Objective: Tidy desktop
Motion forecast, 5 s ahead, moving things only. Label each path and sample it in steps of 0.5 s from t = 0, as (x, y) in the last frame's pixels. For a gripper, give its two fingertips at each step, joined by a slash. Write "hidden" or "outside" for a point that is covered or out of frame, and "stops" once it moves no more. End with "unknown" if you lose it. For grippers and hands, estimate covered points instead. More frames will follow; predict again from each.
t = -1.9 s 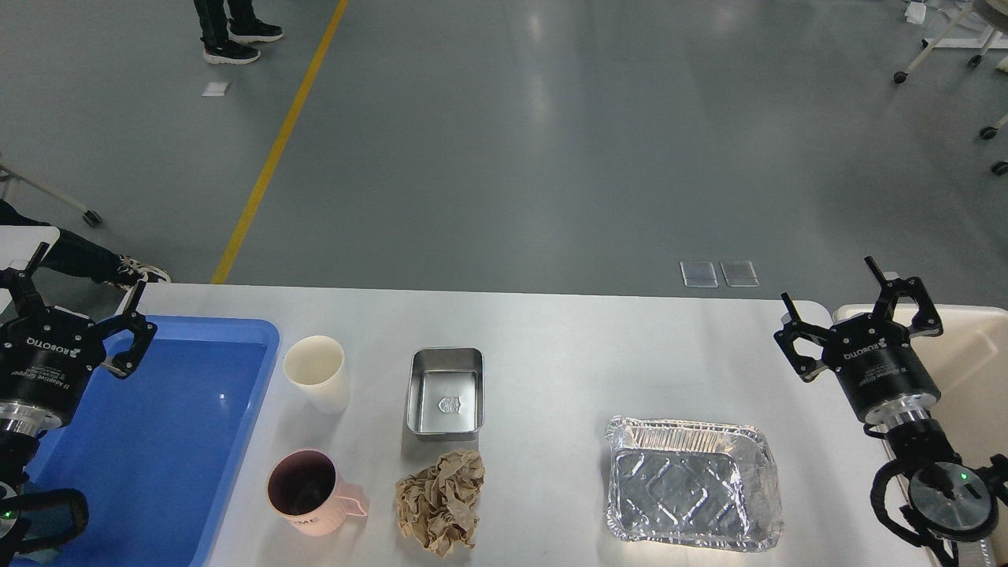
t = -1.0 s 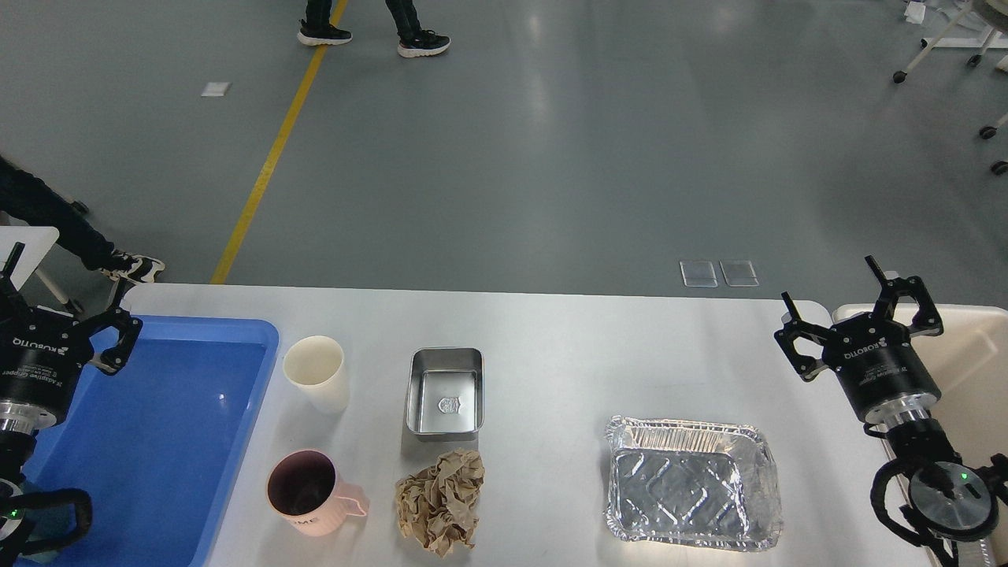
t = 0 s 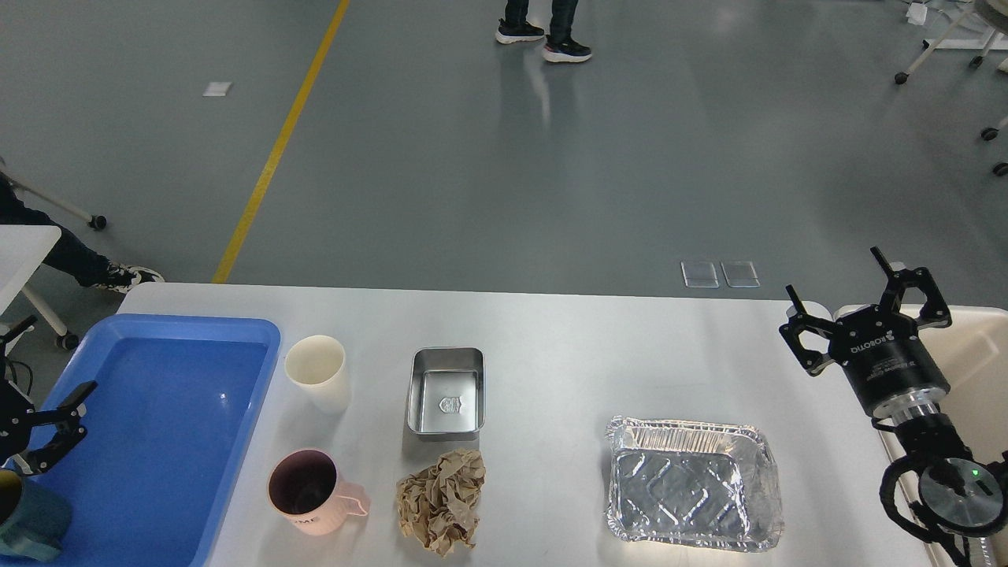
pink mug: (313, 493) (313, 493) (313, 493) (313, 493) (313, 493) (313, 493) (313, 493) (313, 493) (300, 494) (282, 496) (163, 427)
robot's left gripper: (35, 321)/(89, 381) outside/(13, 366) (97, 269)/(82, 332) (136, 303)/(113, 359) (139, 335)/(105, 391) (166, 409)/(117, 449) (286, 439)/(238, 464) (303, 482)/(267, 492) (284, 497)/(284, 497) (250, 488)/(250, 488) (149, 434)/(149, 434)

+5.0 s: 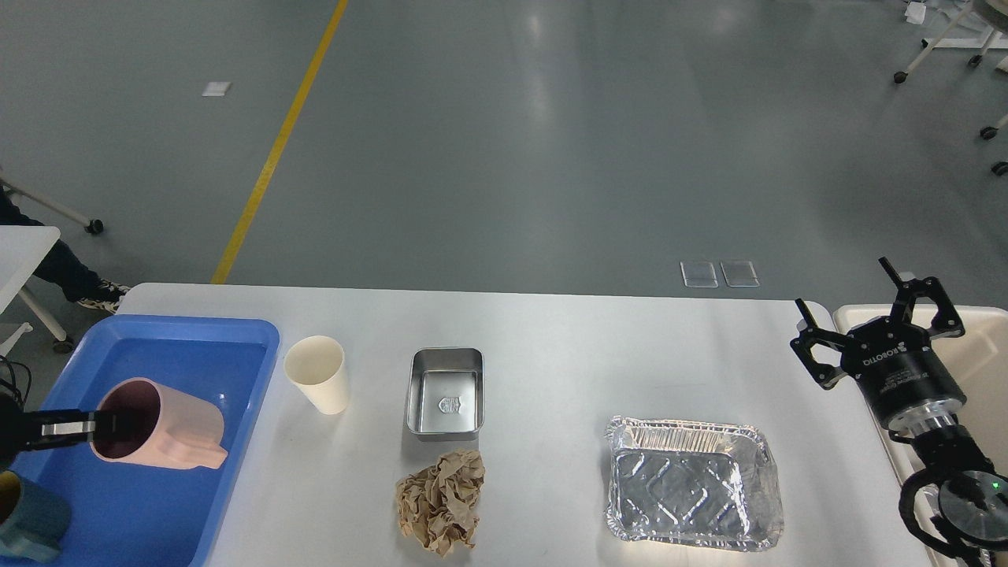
pink mug: (159, 425) (100, 377) (83, 429) (103, 472) (115, 485) (127, 499) stops
robot's left gripper: (145, 432)/(145, 432) (65, 369)/(65, 369) (37, 432)/(36, 432) (75, 486)/(73, 486) (107, 496)/(59, 507) (116, 485)/(46, 501) (179, 355)/(122, 363) (169, 315)/(109, 315) (158, 319)/(98, 317) (212, 332)/(160, 345) (305, 358)/(261, 372)

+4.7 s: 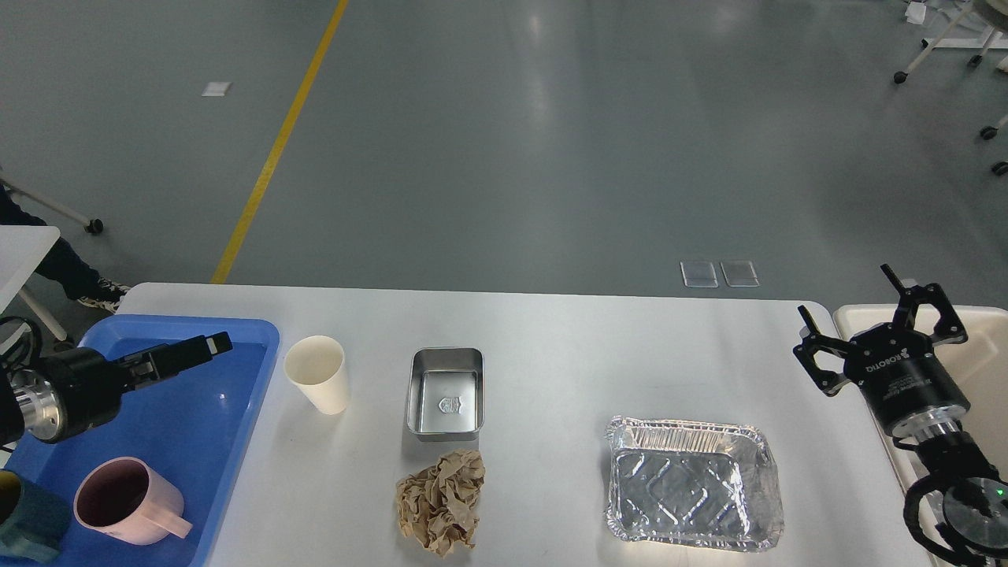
small stainless steel tray: (446, 394) (446, 394) (446, 394) (446, 394) (444, 393) (445, 377) (462, 350) (424, 304) (344, 255) (245, 246) (137, 289)
robot's left gripper: (232, 335)/(183, 351) (355, 385)/(312, 397) (403, 403)/(361, 421) (427, 408)/(392, 425) (417, 412)/(407, 418) (410, 414)/(410, 414) (445, 384)/(445, 384) (397, 324)/(397, 324) (311, 265)/(310, 265) (222, 254)/(221, 254) (75, 313)/(74, 313)
robot's right gripper: (878, 261)/(803, 298) (876, 264)/(802, 302) (872, 267)/(798, 304) (872, 270)/(798, 307) (872, 271)/(797, 308) (872, 271)/(798, 307) (874, 270)/(800, 306) (867, 271)/(794, 307) (853, 272)/(781, 308) stops

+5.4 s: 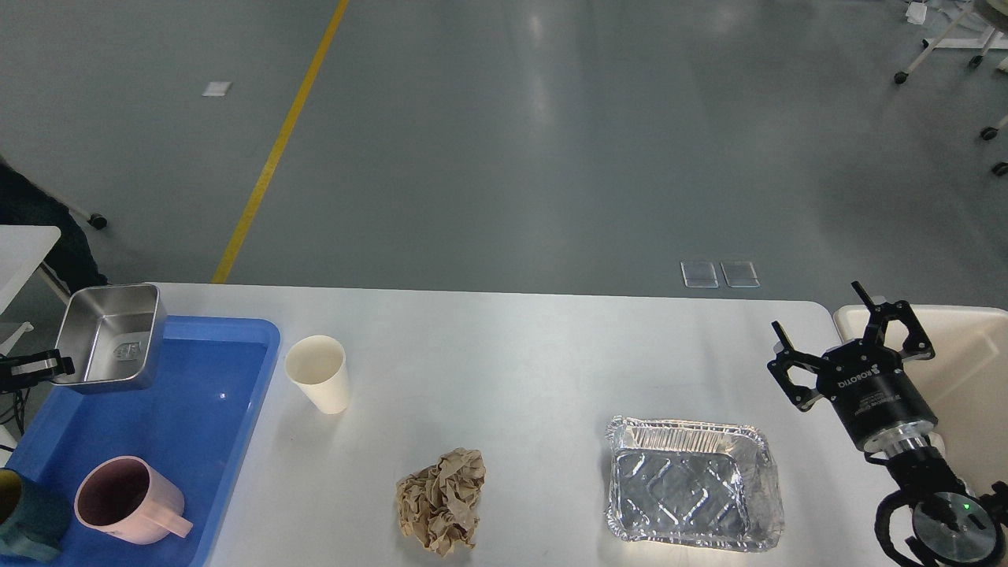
small stainless steel tray: (112, 337) (157, 373) (174, 381) (189, 389) stops
robot's left gripper: (66, 363)/(65, 363) (122, 401)/(117, 403) (171, 400)/(116, 421) (153, 311)/(104, 344) (105, 140)/(114, 202) (88, 86)/(156, 145) (84, 143)/(152, 193) (93, 174)/(158, 220) (173, 207)/(242, 239) (197, 221)/(267, 251) (192, 239)/(262, 268)
robot's right gripper: (849, 277)/(777, 314) (850, 278)/(778, 315) (853, 282)/(781, 318) (852, 280)/(780, 316) (849, 280)/(778, 317) (845, 282)/(774, 319) (847, 282)/(776, 319) (854, 281)/(783, 319) (871, 252)/(799, 296) (883, 222)/(863, 282) (913, 226)/(950, 256)

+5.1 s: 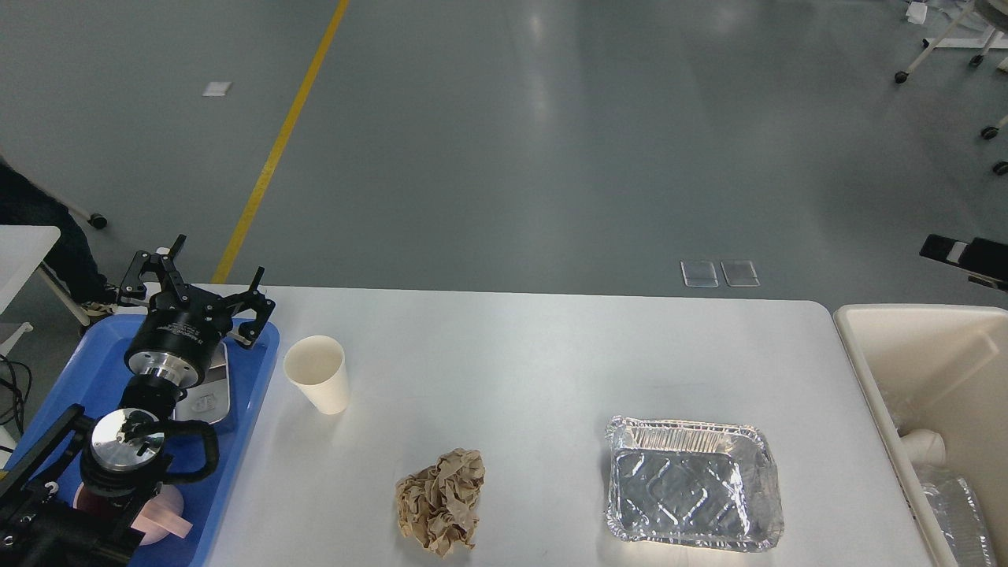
robot's left gripper: (192, 239)/(262, 269) (192, 242)/(261, 272) (196, 248)/(264, 277) (206, 255)/(273, 284) (203, 259)/(270, 288) (198, 275)/(265, 303) (195, 282)/(261, 310) (195, 284)/(261, 312) (193, 288)/(259, 316) stops
robot's right gripper: (917, 235)/(960, 260) (939, 344)/(1006, 342) (910, 396)/(972, 397) (917, 381)/(978, 393) (897, 435)/(966, 431) (829, 463)/(888, 467) (766, 470)/(819, 475) (747, 480)/(799, 485) (736, 481)/(752, 483) (737, 494)/(742, 495) (725, 464)/(725, 464)

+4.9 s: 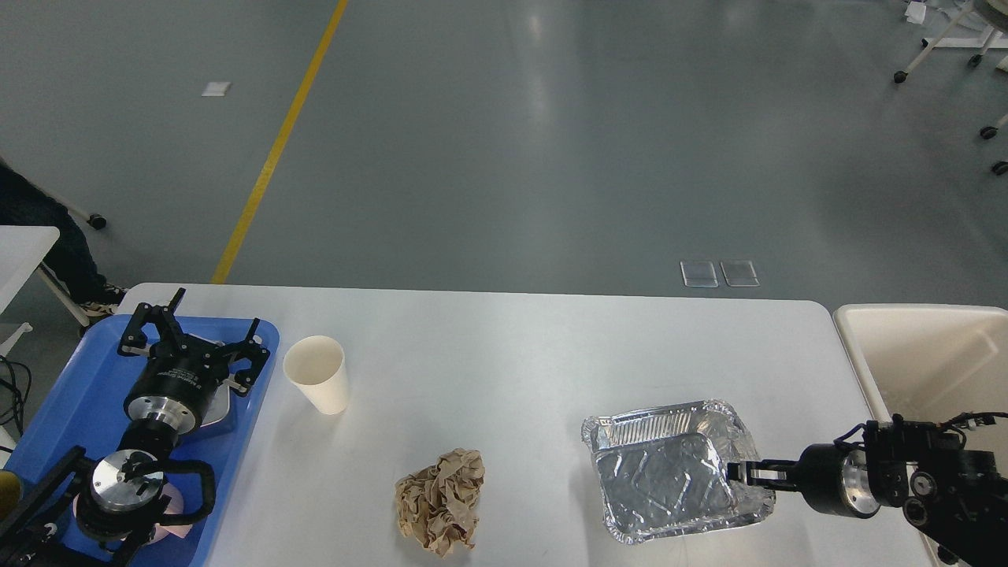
aluminium foil tray: (677, 471) (739, 451) (795, 407) (725, 386) (640, 367) (600, 354) (561, 348) (558, 340) (569, 330) (570, 331) (559, 334)
robot's left gripper: (191, 292)/(257, 320) (191, 294)/(257, 321) (191, 294)/(257, 321) (186, 297)/(253, 323) (183, 297)/(250, 323) (178, 295)/(245, 322) (163, 301)/(231, 327) (125, 306)/(195, 332) (67, 301)/(146, 320) (133, 303)/(200, 330) (97, 254)/(136, 312)
robot's right gripper: (724, 467)/(724, 467) (783, 447)/(783, 447) (855, 403)/(855, 403) (774, 386)/(774, 386) (695, 363)/(695, 363) (653, 351)/(653, 351) (613, 338)/(613, 338) (611, 329)/(611, 329) (626, 319)/(626, 319) (623, 321)/(623, 321) (613, 323)/(613, 323)

